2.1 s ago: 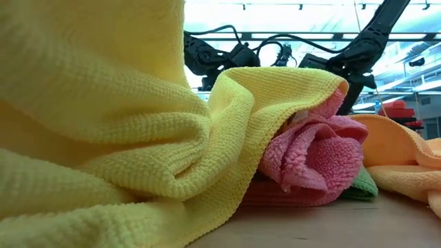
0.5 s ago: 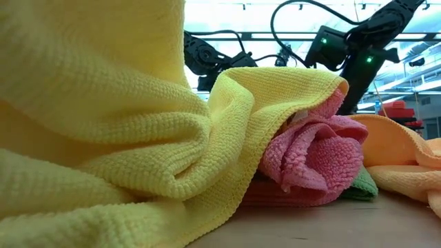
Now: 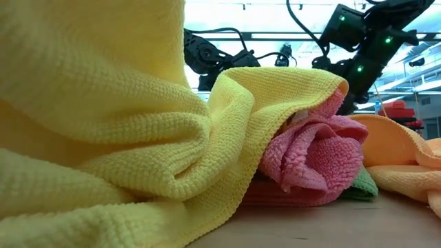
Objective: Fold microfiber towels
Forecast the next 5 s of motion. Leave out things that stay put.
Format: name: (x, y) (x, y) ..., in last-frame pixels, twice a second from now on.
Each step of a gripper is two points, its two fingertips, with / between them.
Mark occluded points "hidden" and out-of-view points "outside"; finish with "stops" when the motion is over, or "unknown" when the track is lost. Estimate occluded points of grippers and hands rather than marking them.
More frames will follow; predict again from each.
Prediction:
robot's left gripper: (268, 147)/(268, 147) (271, 146)/(272, 146) (271, 146)/(271, 146) (271, 146)/(271, 146) (269, 147)/(270, 147) (271, 147)/(271, 147) (294, 138)/(294, 138) (300, 139)/(300, 139) (298, 140)/(298, 141) (276, 132)/(276, 133) (270, 137)/(267, 141)
robot's right gripper: (325, 128)/(326, 128) (318, 131)/(320, 129) (310, 145)/(311, 137) (308, 148)/(311, 132) (319, 143)/(323, 129) (322, 130)/(329, 118) (333, 133)/(338, 122) (336, 123)/(337, 115) (321, 133)/(315, 122) (305, 145)/(300, 136) (306, 139)/(306, 137)

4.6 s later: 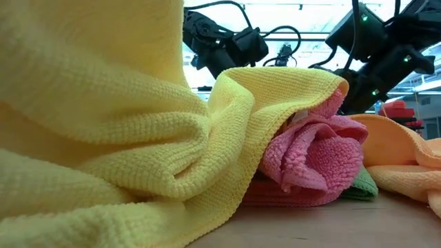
robot's left gripper: (273, 134)/(272, 135) (270, 137)/(267, 141) (277, 134)/(274, 140) (277, 137)/(276, 144) (269, 139)/(270, 145) (274, 134)/(276, 143) (274, 142)/(274, 148) (277, 131)/(277, 132) (269, 132)/(269, 133) (259, 148)/(258, 150) (251, 153)/(248, 159)
robot's right gripper: (306, 146)/(302, 139) (305, 135)/(305, 135) (303, 110)/(303, 110) (306, 111)/(306, 111) (308, 113)/(308, 113) (310, 115)/(310, 115) (309, 114)/(309, 114) (307, 111)/(307, 111) (303, 116)/(303, 116) (296, 139)/(296, 139) (310, 145)/(307, 144)

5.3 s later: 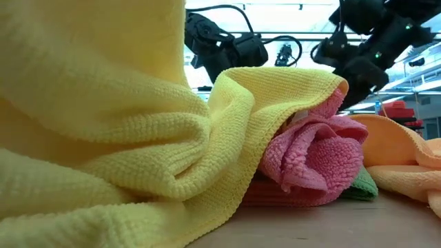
orange microfiber towel: hidden hidden hidden hidden hidden hidden hidden hidden (372, 123) (338, 93) (323, 102)
robot's left gripper: (259, 140)/(257, 145) (267, 124)/(267, 126) (273, 133)/(274, 135) (269, 129)/(269, 131) (266, 132)/(267, 133) (267, 133)/(267, 134) (263, 136)/(263, 137) (271, 138)/(271, 139) (286, 123)/(286, 123) (259, 78)/(258, 77) (244, 103)/(244, 103)
robot's right gripper: (317, 120)/(315, 120) (320, 141)/(324, 141) (326, 163)/(330, 162) (309, 137)/(310, 133) (339, 142)/(329, 136) (336, 160)/(322, 148) (326, 163)/(320, 158) (348, 144)/(347, 144) (383, 108)/(382, 108) (340, 67)/(340, 67) (323, 73)/(323, 73)

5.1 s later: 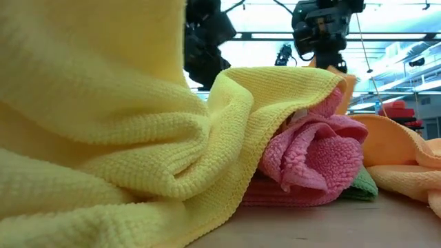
orange microfiber towel: (320, 103) hidden hidden hidden (311, 93) (309, 91) (307, 91) hidden hidden hidden hidden
robot's left gripper: (243, 96)/(243, 96) (234, 85)/(233, 85) (243, 97)/(243, 97) (249, 101)/(248, 101) (274, 59)/(277, 58) (288, 57)/(292, 54) (292, 55)/(293, 55) (289, 45)/(291, 44) (276, 82)/(276, 81) (269, 92)/(269, 92) (262, 105)/(262, 105)
robot's right gripper: (316, 75)/(316, 76) (259, 69)/(259, 70) (303, 126)/(303, 127) (330, 133)/(331, 134) (312, 67)/(312, 67) (307, 66)/(307, 67) (302, 68)/(301, 68) (314, 77)/(314, 77) (294, 78)/(294, 78) (244, 71)/(244, 72) (289, 123)/(289, 123)

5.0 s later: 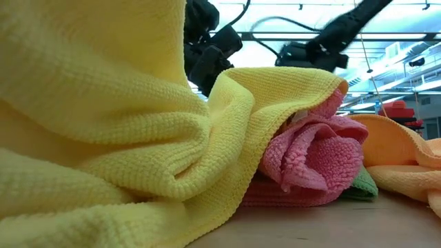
robot's left gripper: (262, 105)/(262, 105) (261, 106)/(261, 106) (270, 89)/(270, 89) (271, 85)/(271, 85) (268, 81)/(271, 80) (265, 87)/(268, 87) (263, 98)/(266, 100) (272, 97)/(274, 99) (277, 97)/(279, 100) (282, 98)/(282, 103) (285, 97)/(285, 98)
robot's right gripper: (289, 123)/(289, 123) (308, 135)/(310, 137) (296, 130)/(299, 132) (294, 134)/(294, 135) (275, 114)/(275, 114) (275, 108)/(275, 108) (275, 105)/(275, 105) (285, 111)/(284, 111) (287, 109)/(286, 109) stops

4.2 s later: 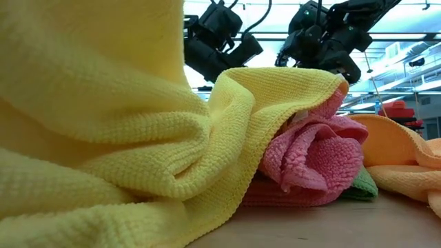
orange microfiber towel: hidden hidden hidden hidden hidden (265, 107) (265, 95) (265, 84) (271, 95) (277, 106) (286, 95)
robot's left gripper: (277, 105)/(278, 110) (282, 99)/(283, 101) (286, 93)/(286, 93) (274, 89)/(274, 89) (260, 83)/(260, 83) (249, 68)/(249, 68) (247, 58)/(247, 58) (251, 39)/(251, 39) (252, 38)/(253, 38) (256, 67)/(257, 67) (271, 54)/(272, 53)
robot's right gripper: (286, 107)/(285, 108) (287, 107)/(286, 108) (297, 114)/(294, 114) (307, 89)/(305, 89) (302, 102)/(299, 102) (303, 117)/(300, 118) (295, 107)/(287, 109) (288, 90)/(283, 92) (296, 56)/(291, 62) (304, 76)/(302, 78) (310, 81)/(309, 82)

